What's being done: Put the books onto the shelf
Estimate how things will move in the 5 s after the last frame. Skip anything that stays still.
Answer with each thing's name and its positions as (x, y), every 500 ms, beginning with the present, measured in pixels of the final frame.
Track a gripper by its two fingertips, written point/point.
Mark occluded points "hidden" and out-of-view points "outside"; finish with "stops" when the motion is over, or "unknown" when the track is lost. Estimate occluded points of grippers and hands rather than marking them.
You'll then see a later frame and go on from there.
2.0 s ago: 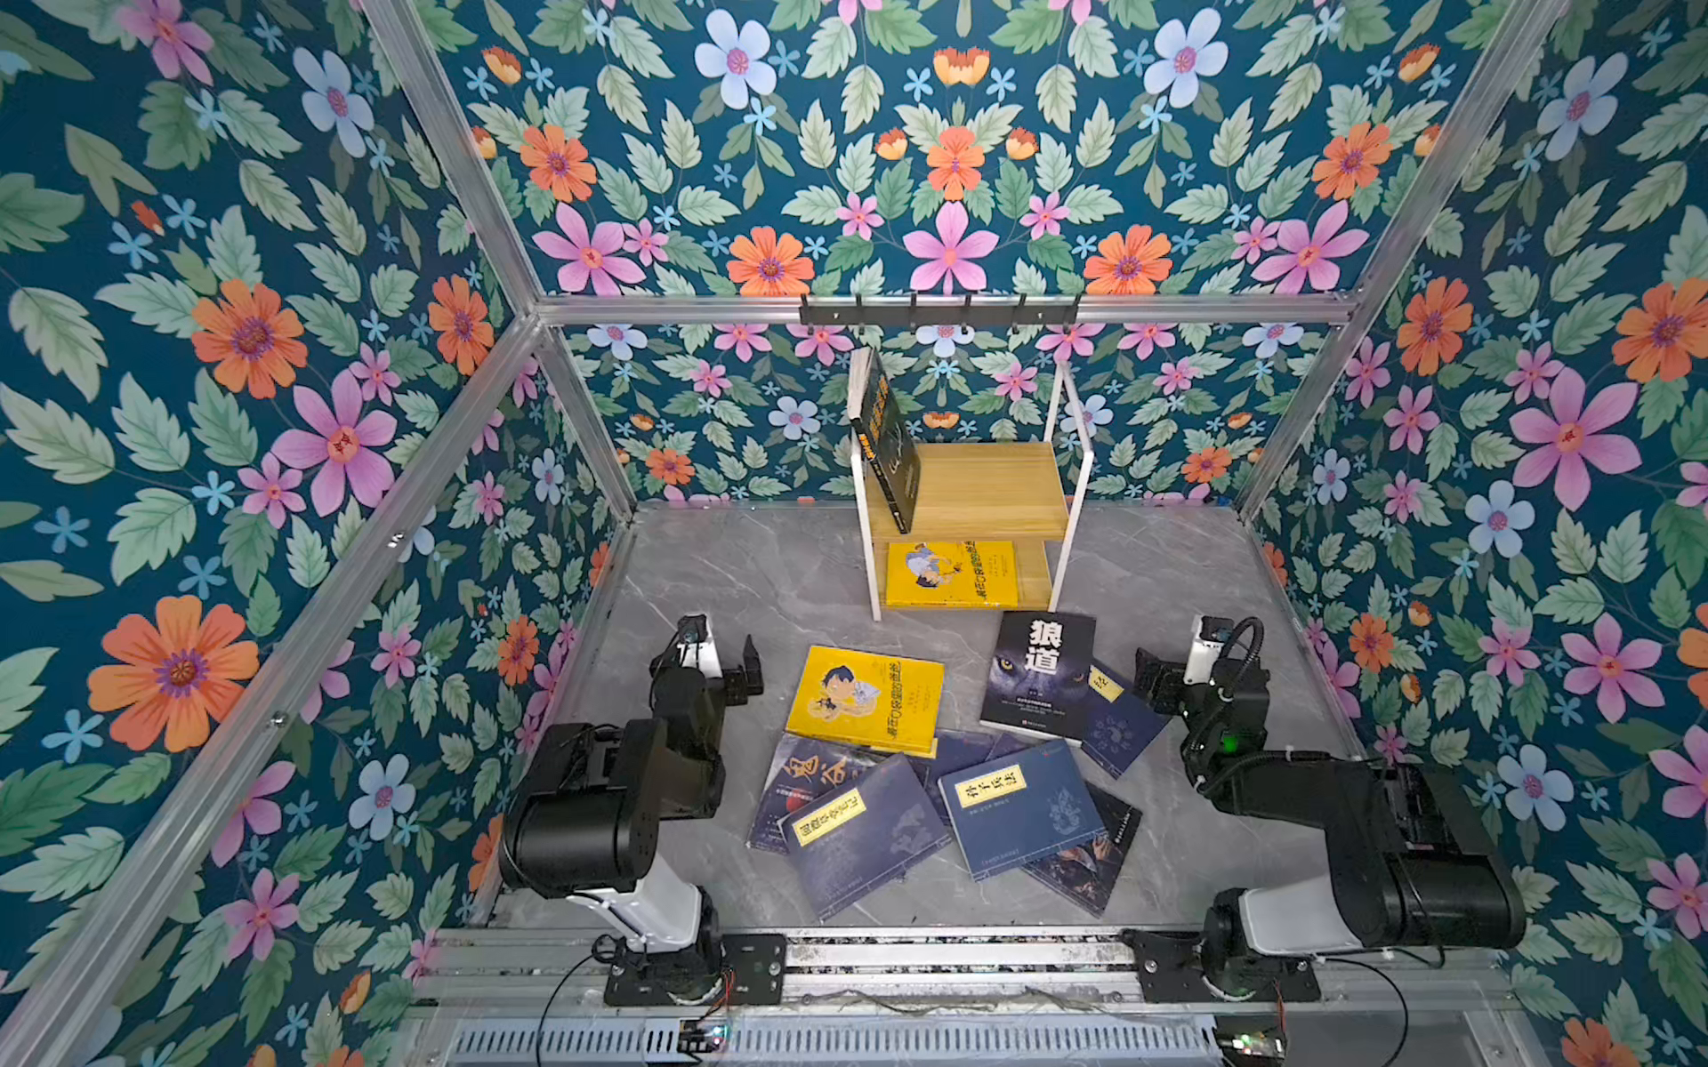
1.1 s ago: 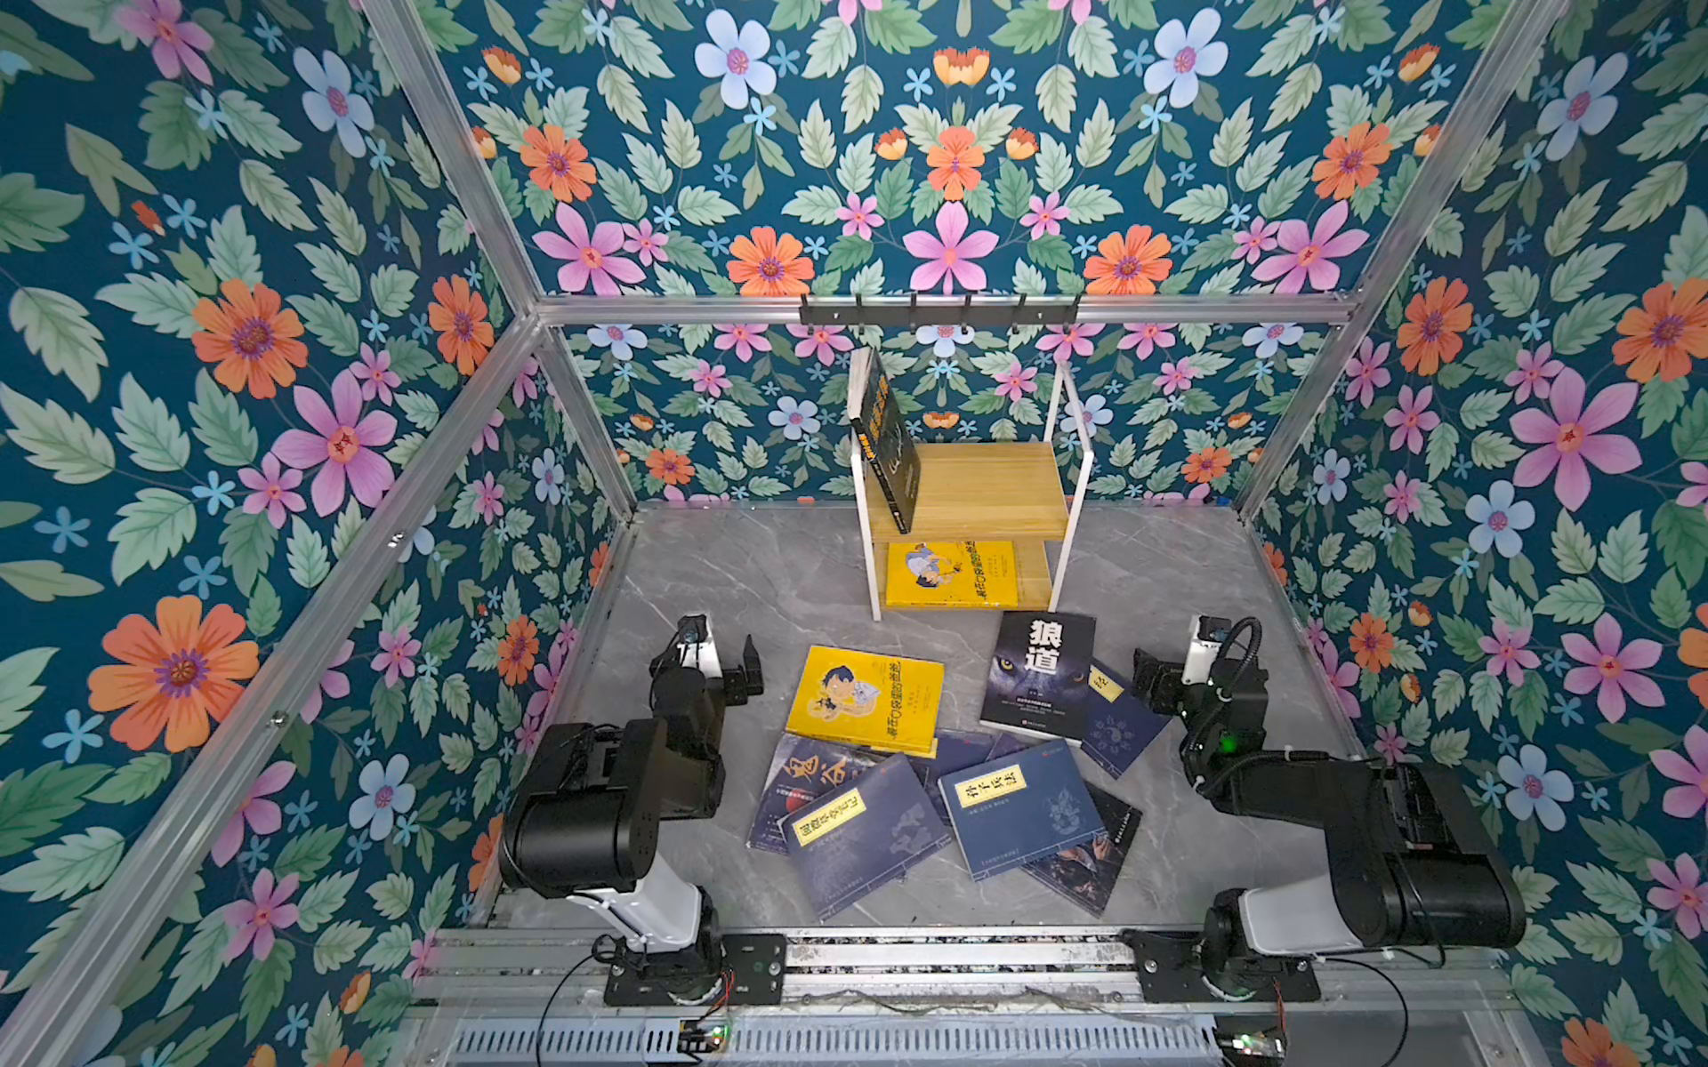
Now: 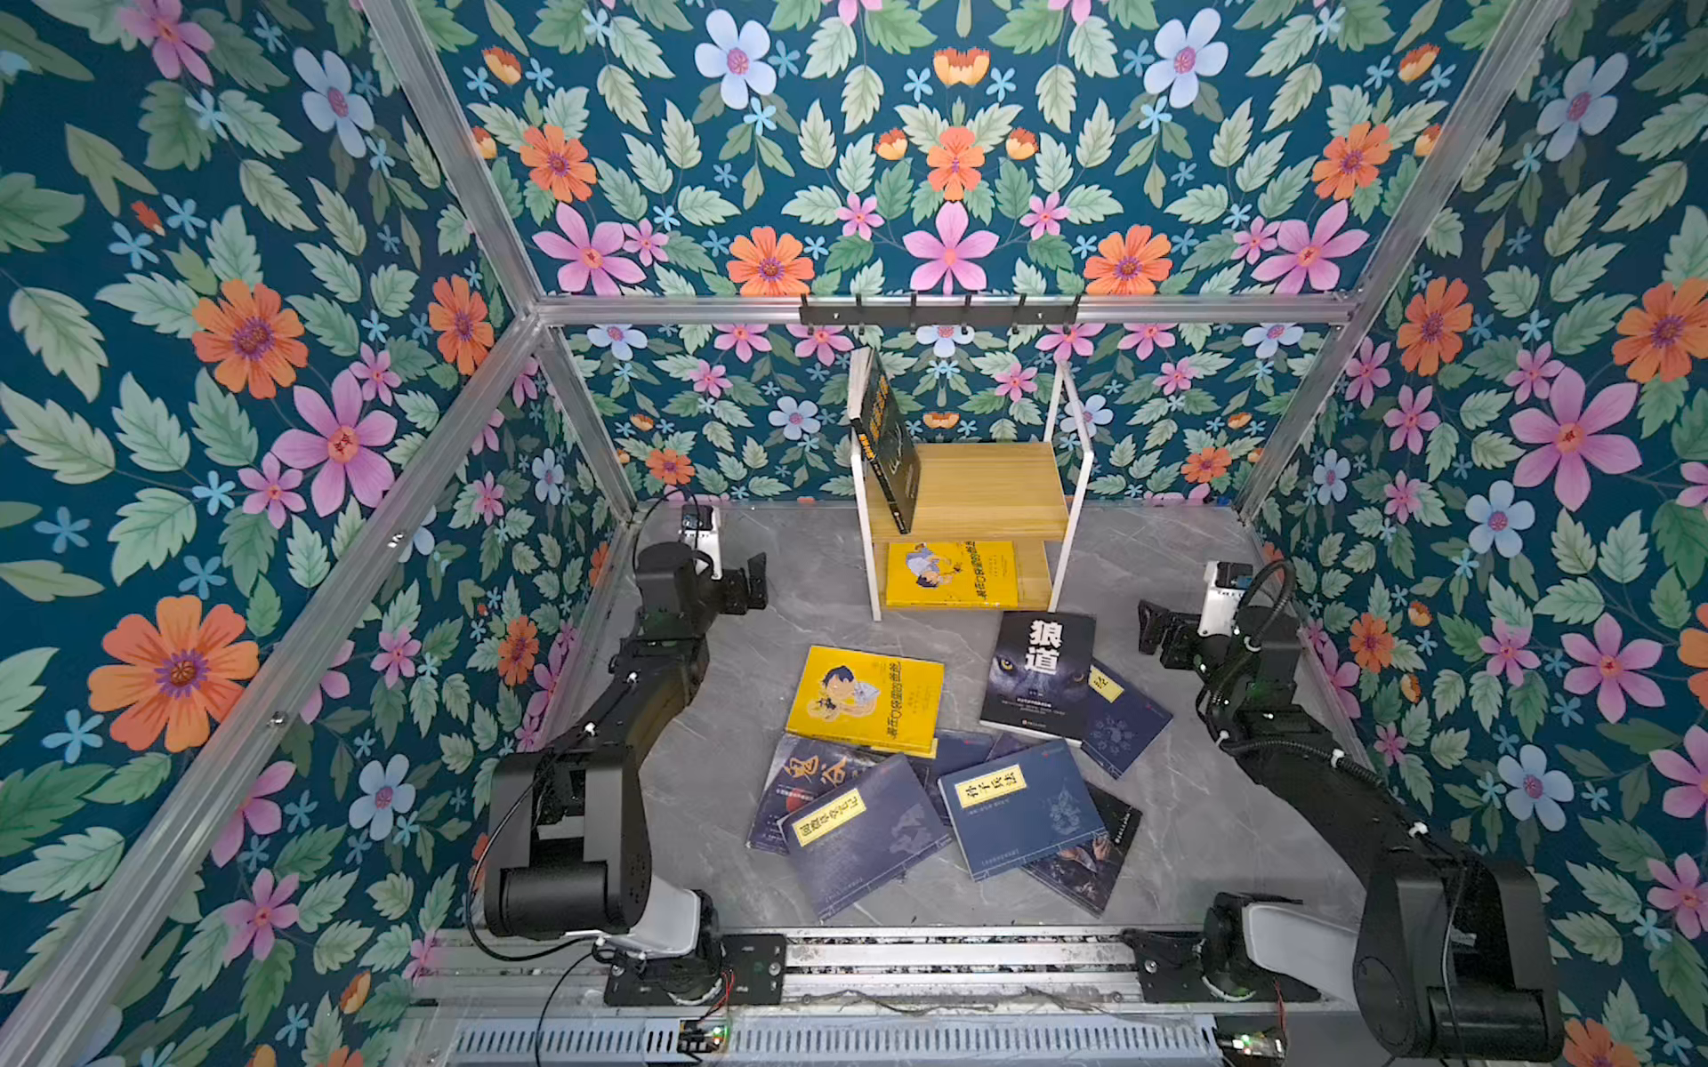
black book with white characters: (1038, 672) (1038, 672) (1038, 672) (1038, 672) (1038, 672) (1038, 672) (1038, 673) (1038, 674) (1047, 666) (1051, 646) (1022, 631)
robot's left gripper: (698, 554)/(762, 557) (777, 592)/(831, 589) (751, 590)/(806, 591) (740, 590)/(793, 588) (732, 589)/(785, 586) (726, 585)/(780, 583) (727, 587)/(781, 585) (726, 587)/(780, 584) (718, 541)/(776, 551) (739, 478)/(789, 513) (814, 480)/(848, 539)
robot's right gripper: (1140, 604)/(1203, 609) (1108, 601)/(1148, 612) (1078, 618)/(1101, 634) (1071, 622)/(1091, 641) (1074, 627)/(1086, 642) (1078, 628)/(1088, 645) (1074, 629)/(1081, 643) (1079, 634)/(1080, 637) (1086, 628)/(1087, 630) (1104, 593)/(1105, 593) (1056, 584)/(1057, 581)

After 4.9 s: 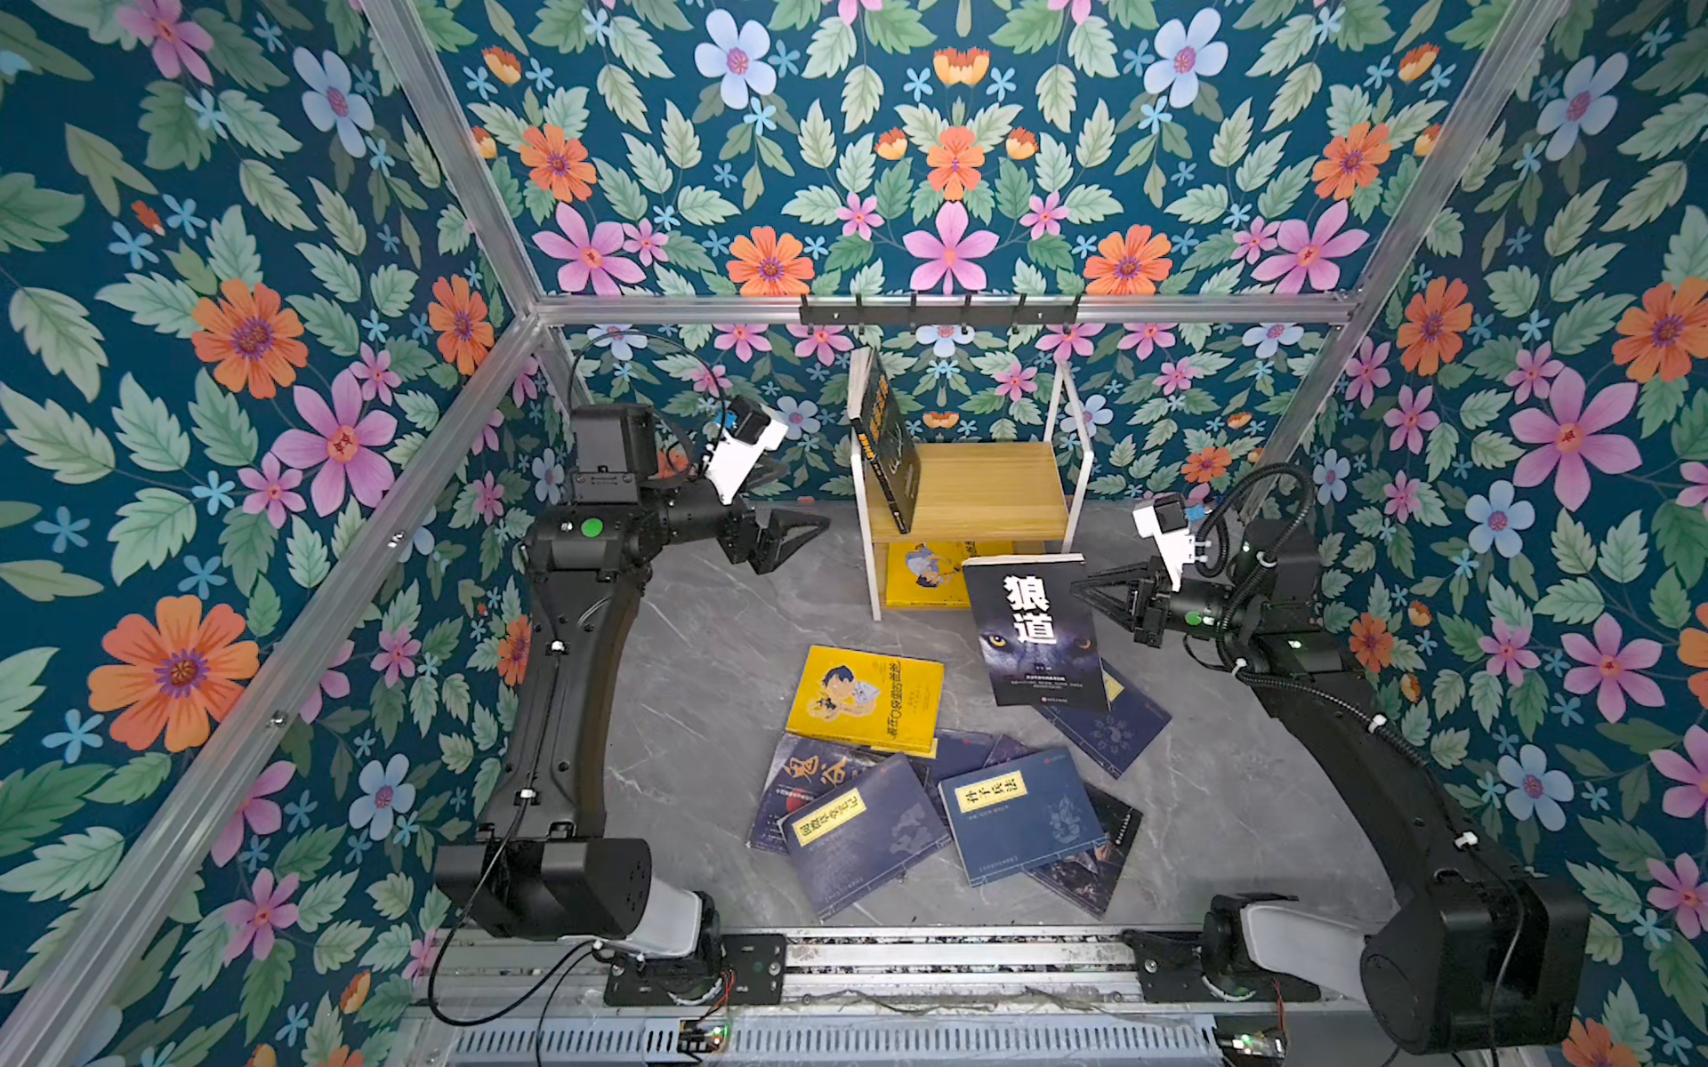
black book with white characters: (1035, 632) (969, 627) (953, 632) (949, 609) (939, 544) (912, 460) (900, 429) (905, 431) (903, 434) (957, 413) (952, 406)
robot's left gripper: (792, 469)/(831, 523) (894, 543)/(911, 610) (925, 590)/(931, 621) (930, 588)/(932, 597) (911, 512)/(916, 517) (851, 415)/(856, 414) (839, 414)/(843, 411) (842, 418)/(845, 414) (844, 421)/(846, 416) (769, 413)/(782, 388) (719, 451)/(753, 426)
robot's right gripper: (1072, 584)/(1073, 581) (998, 582)/(998, 578) (971, 585)/(971, 580) (980, 588)/(988, 548) (1004, 579)/(1040, 510) (975, 601)/(1021, 522) (918, 570)/(966, 498) (878, 505)/(923, 445) (889, 462)/(892, 457) (955, 425)/(962, 418) (964, 401)/(973, 397)

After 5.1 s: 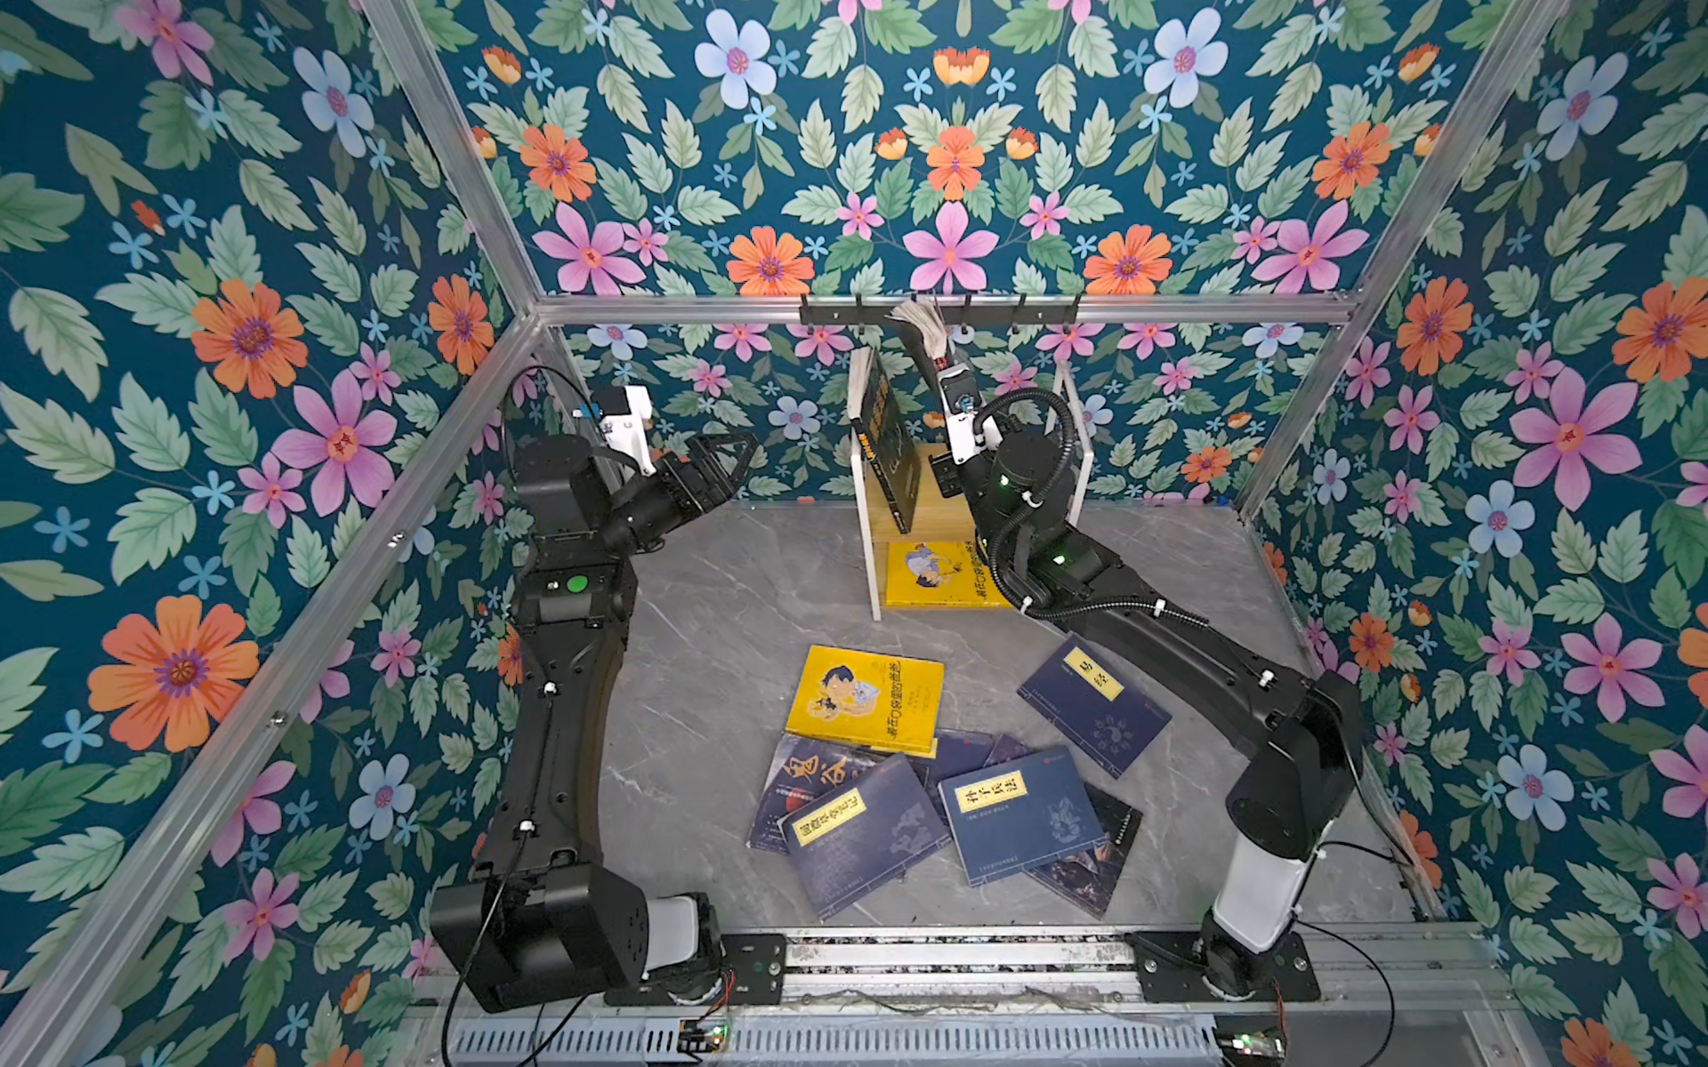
black book with white characters: (947, 405) (934, 416) (926, 425) (918, 432) (908, 441) stops
robot's left gripper: (714, 461)/(752, 438) (705, 494)/(747, 470) (703, 499)/(746, 475) (693, 500)/(742, 480) (692, 504)/(741, 485) (692, 509)/(741, 489) (689, 511)/(738, 491) (687, 512)/(737, 492) (687, 508)/(740, 495) (696, 524)/(756, 527) (698, 531)/(758, 536)
robot's right gripper: (955, 402)/(964, 398) (946, 420)/(955, 418) (936, 431)/(944, 430) (925, 443)/(940, 440) (911, 457)/(948, 449) (901, 505)/(944, 482) (967, 494)/(992, 487) (978, 492)/(981, 491) (960, 493)/(961, 493) (945, 485)/(946, 485) (926, 481)/(927, 481)

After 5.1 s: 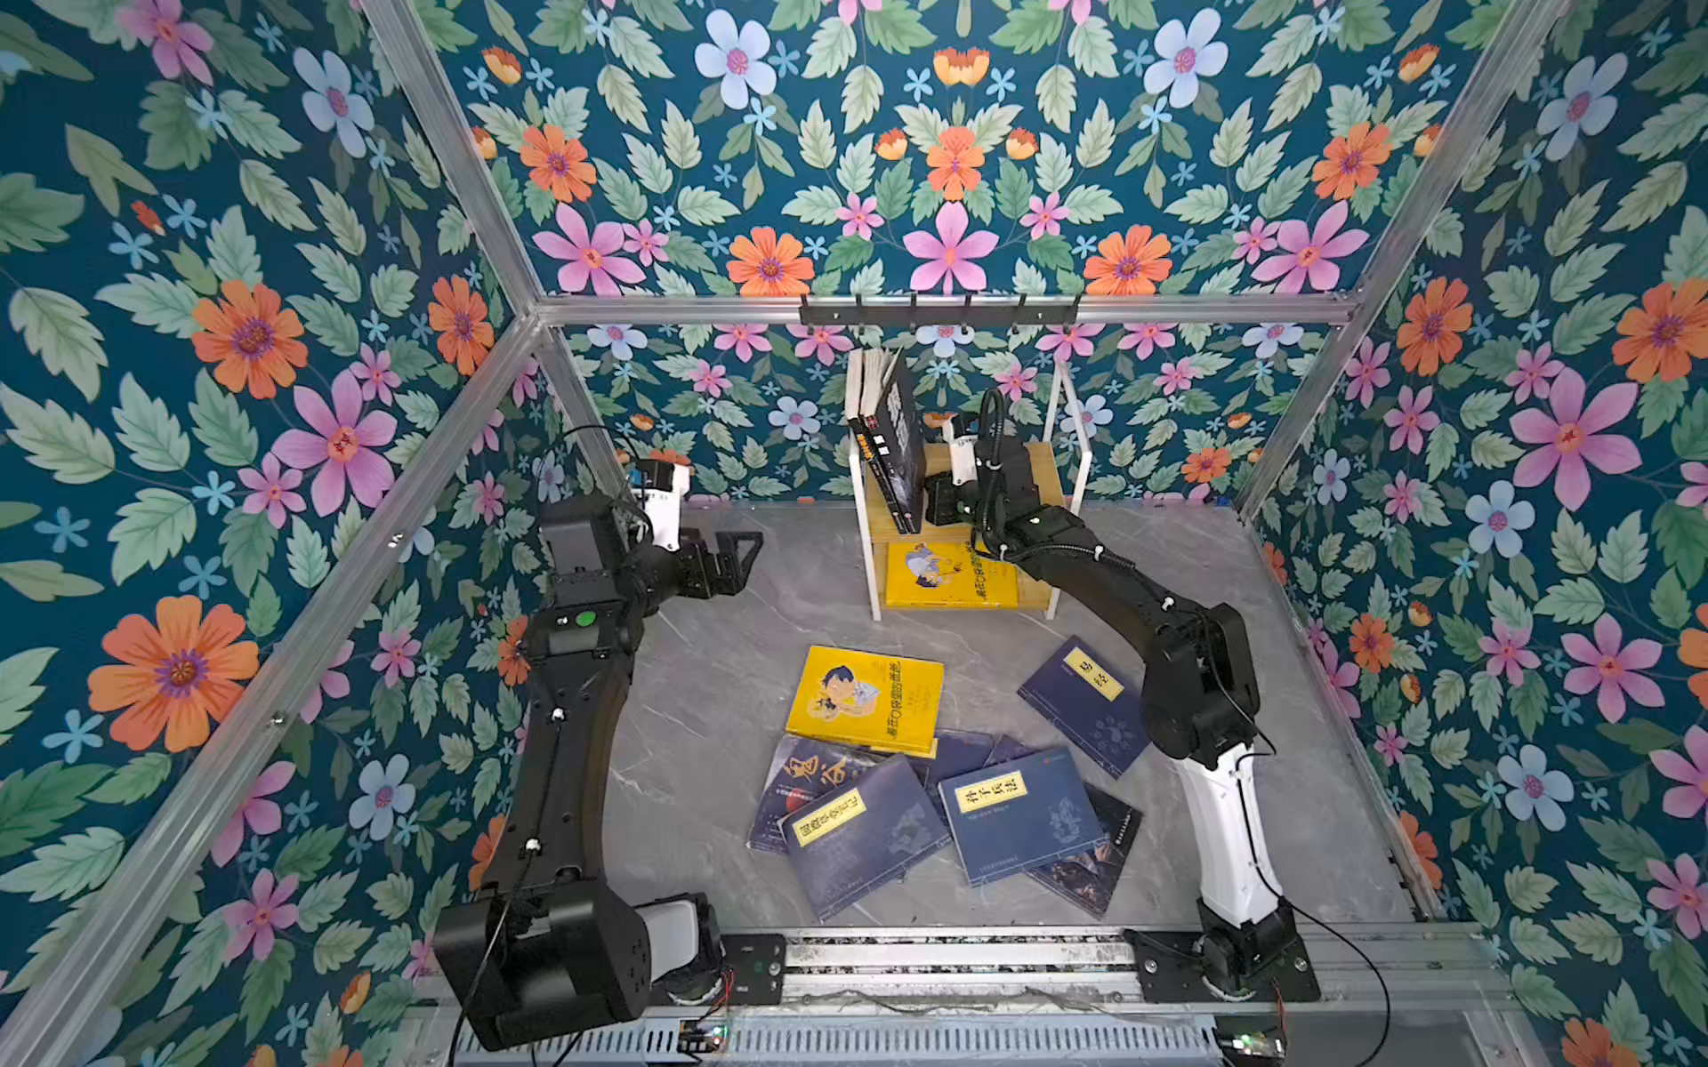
robot's left gripper: (698, 532)/(758, 537) (700, 536)/(759, 539) (700, 536)/(760, 539) (701, 536)/(760, 539) (719, 550)/(776, 560) (743, 616)/(797, 624) (762, 638)/(814, 641) (774, 662)/(823, 662) (790, 676)/(834, 673) (799, 684)/(839, 681) (808, 686)/(842, 682)
robot's right gripper: (925, 481)/(926, 481) (926, 463)/(927, 463) (920, 419)/(921, 419) (896, 402)/(897, 402) (929, 427)/(936, 426) (999, 559)/(1020, 557) (999, 637)/(1038, 644) (994, 663)/(1035, 679) (983, 677)/(1021, 697) (957, 690)/(988, 707) (936, 707)/(961, 724)

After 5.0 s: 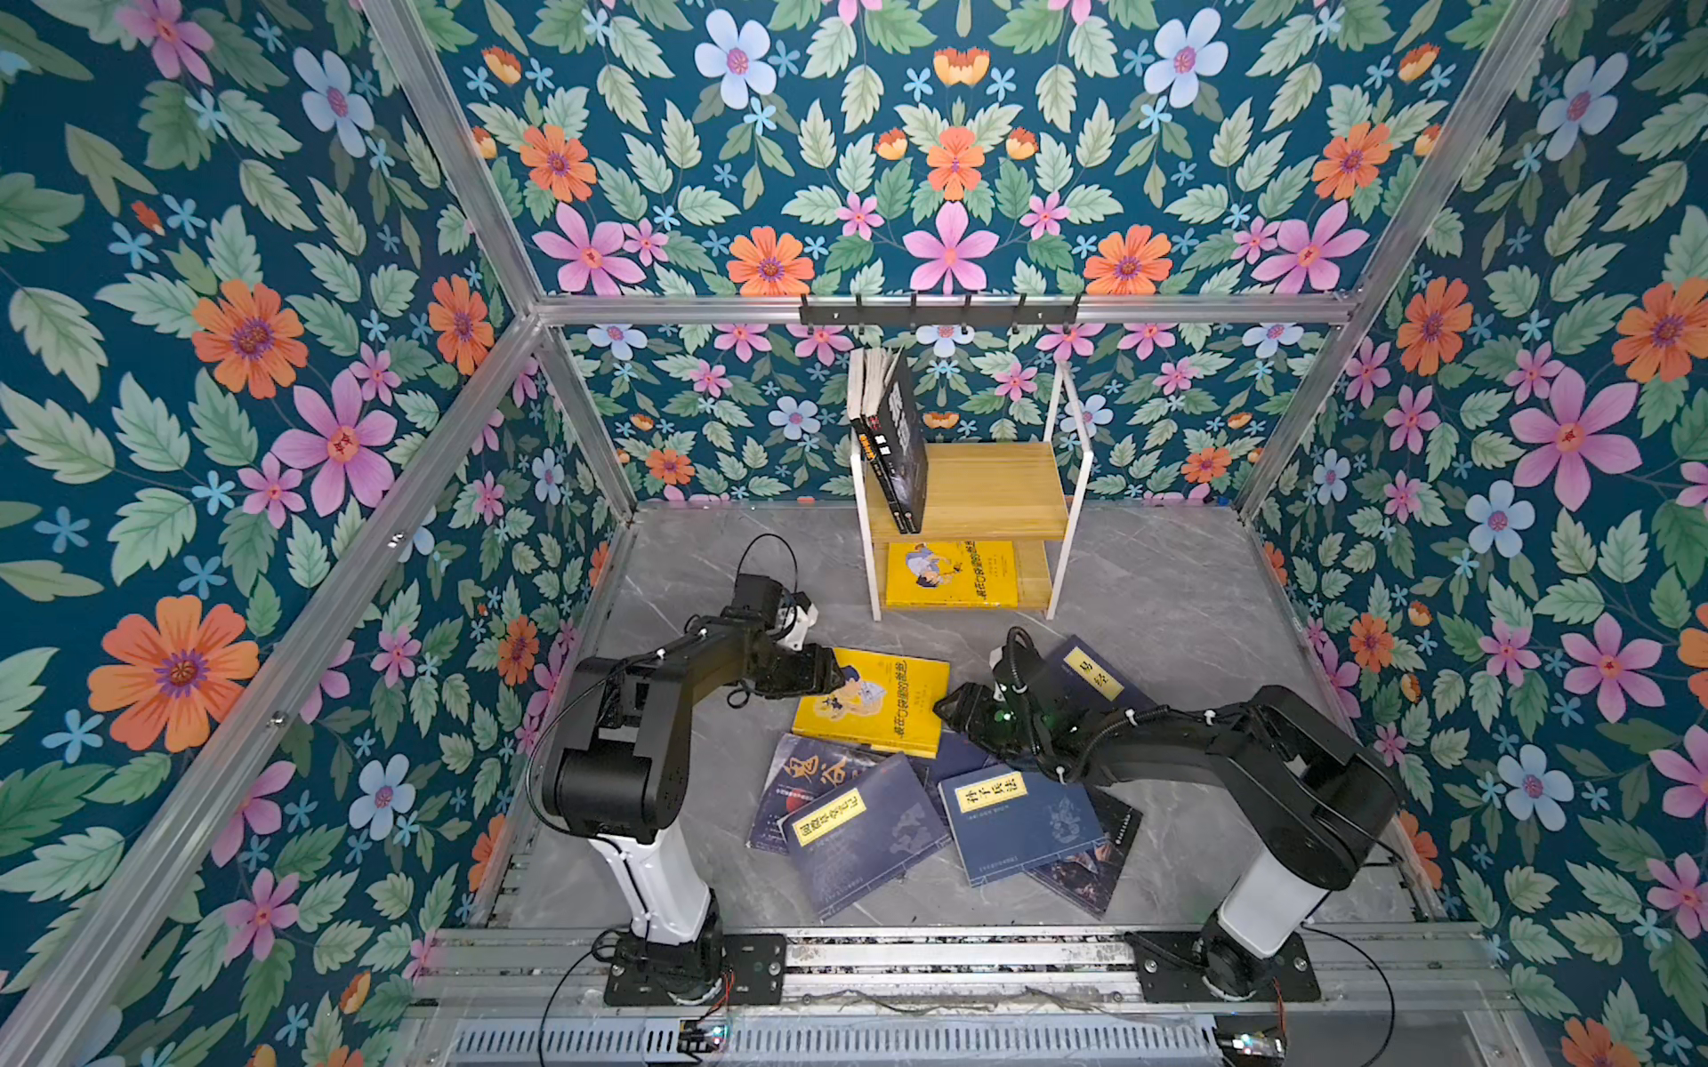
yellow cartoon book: (873, 699) (878, 699) (883, 688) (885, 684) (887, 682) (903, 676) (940, 665) (982, 651) (966, 623) (953, 603) (943, 596)
robot's left gripper: (809, 686)/(843, 683) (815, 687)/(846, 685) (823, 684)/(853, 682) (828, 684)/(857, 682) (832, 685)/(861, 683) (829, 683)/(863, 680) (796, 664)/(850, 667) (776, 656)/(830, 659) (752, 650)/(808, 650) (737, 647)/(793, 643) (730, 647)/(786, 640)
robot's right gripper: (936, 708)/(961, 725) (928, 707)/(947, 721) (930, 695)/(944, 706) (928, 680)/(940, 689) (931, 679)/(940, 686) (945, 681)/(949, 684) (992, 673)/(995, 676) (1028, 663)/(1031, 666) (1014, 631)/(1016, 635) (996, 608)/(998, 612) (992, 606)/(996, 621)

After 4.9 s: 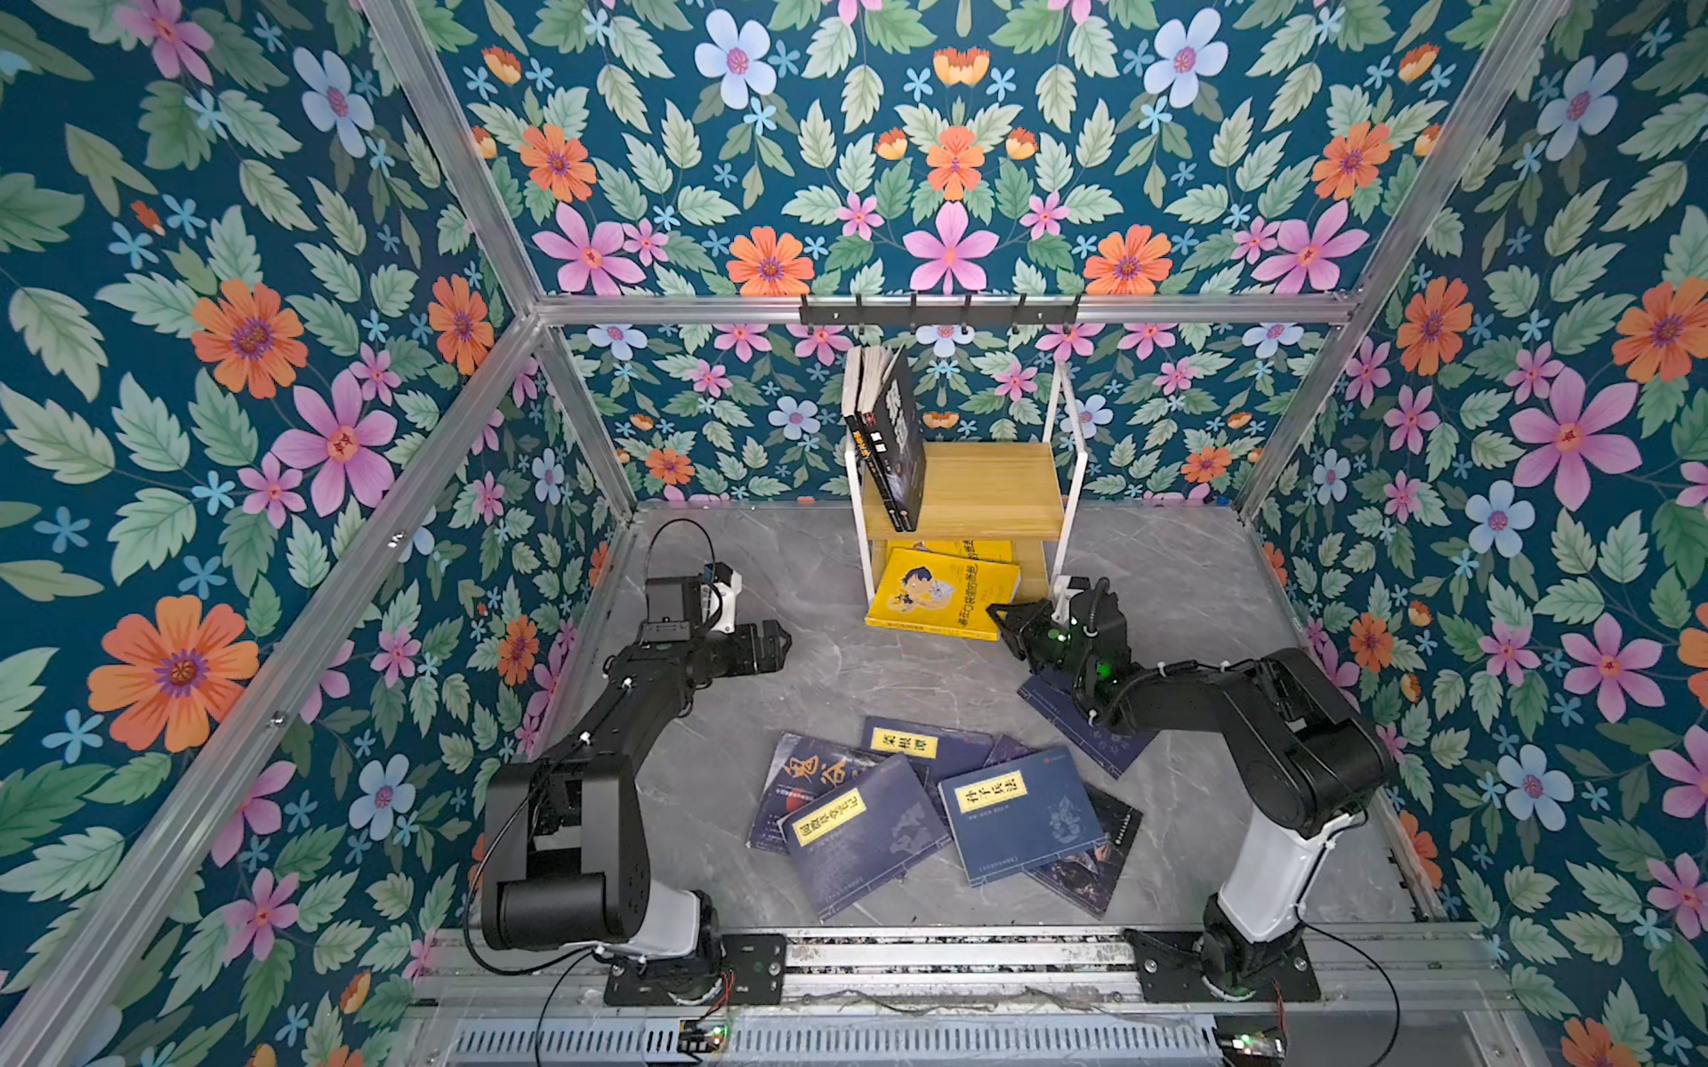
yellow cartoon book: (942, 595) (945, 602) (947, 613) (945, 658) (945, 664) (945, 664) (945, 664) (948, 660) (954, 641) (960, 620) (965, 635)
robot's left gripper: (731, 646)/(787, 640) (729, 647)/(785, 639) (727, 645)/(783, 638) (737, 646)/(789, 638) (829, 674)/(866, 669) (872, 684)/(901, 669) (879, 678)/(892, 671) (887, 670)/(890, 669) (890, 660)/(893, 659) (893, 632)/(896, 631) (901, 636)/(903, 636)
robot's right gripper: (991, 609)/(993, 613) (996, 607)/(1002, 634) (1009, 607)/(1015, 636) (1015, 611)/(1025, 639) (1002, 630)/(1022, 651) (989, 648)/(1011, 667) (987, 649)/(1009, 667) (993, 653)/(1012, 670) (1011, 643)/(1018, 649) (1020, 622)/(1024, 625) (1019, 623)/(1039, 639)

